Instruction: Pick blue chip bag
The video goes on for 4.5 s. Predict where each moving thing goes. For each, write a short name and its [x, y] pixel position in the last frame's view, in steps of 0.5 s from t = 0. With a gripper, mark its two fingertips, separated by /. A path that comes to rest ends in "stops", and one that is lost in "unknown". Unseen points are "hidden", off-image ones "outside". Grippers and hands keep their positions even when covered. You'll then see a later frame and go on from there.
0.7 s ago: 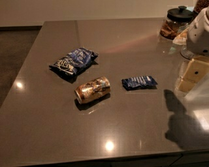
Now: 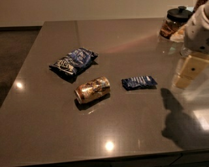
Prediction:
blue chip bag: [74, 62] [74, 62] [74, 62] [74, 62] [74, 62] [75, 62] [75, 61] [77, 59] [81, 49] [84, 41]
robot gripper: [176, 92]/[173, 81] [151, 77]/[148, 67] [125, 63]/[123, 54] [102, 53]/[100, 44] [92, 59]/[90, 49] [89, 65]/[87, 55] [90, 67]/[88, 59] [91, 65]/[90, 60] [93, 53]/[92, 50] [95, 46]/[94, 43]

